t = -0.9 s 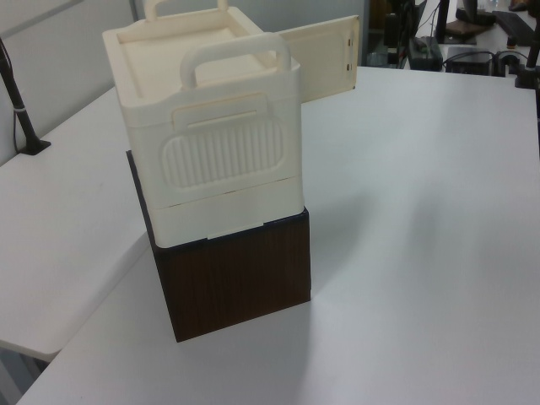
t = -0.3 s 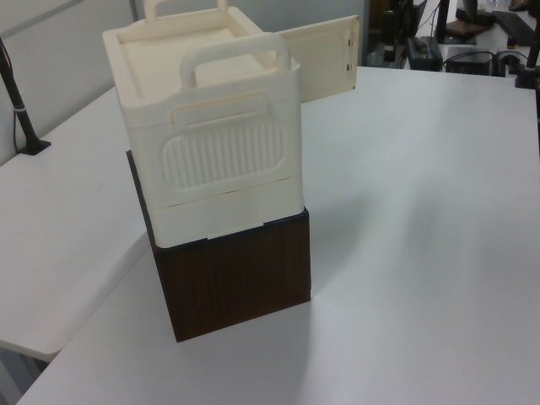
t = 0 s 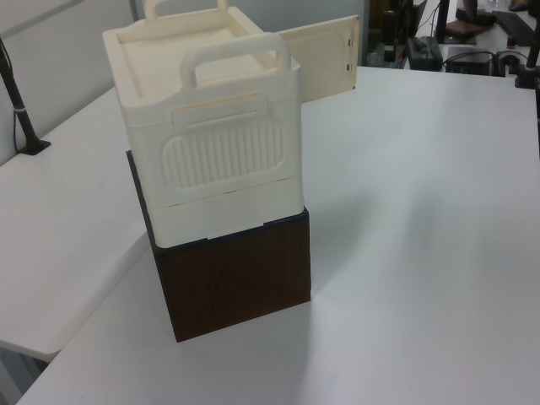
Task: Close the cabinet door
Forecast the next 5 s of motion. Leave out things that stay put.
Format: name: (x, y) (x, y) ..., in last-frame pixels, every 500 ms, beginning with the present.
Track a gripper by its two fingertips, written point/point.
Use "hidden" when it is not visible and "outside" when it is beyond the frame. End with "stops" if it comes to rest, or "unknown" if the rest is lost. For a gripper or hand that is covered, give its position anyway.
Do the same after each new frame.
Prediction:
cream cabinet door: (309, 62) (309, 62) (309, 62) (309, 62) (309, 62) (311, 64) (304, 84) hidden hidden hidden hidden
gripper: (400, 47)/(390, 63) (396, 59)/(393, 63) (392, 57)/(392, 57) (366, 17)/(366, 17) (342, 0)/(342, 1) (325, 24)/(325, 24) (312, 51)/(312, 51) (307, 66)/(307, 66) (287, 77)/(287, 77) (311, 87)/(311, 87) (362, 78)/(362, 78)

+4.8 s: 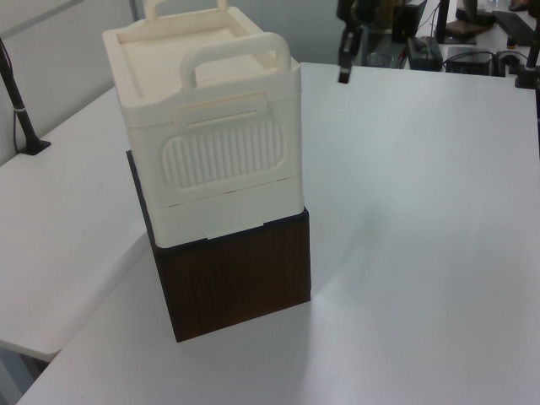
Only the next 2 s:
gripper: (346, 83)/(346, 83) (387, 74)/(386, 75) (393, 72)/(392, 74) (401, 64)/(392, 78) (406, 59)/(395, 75)

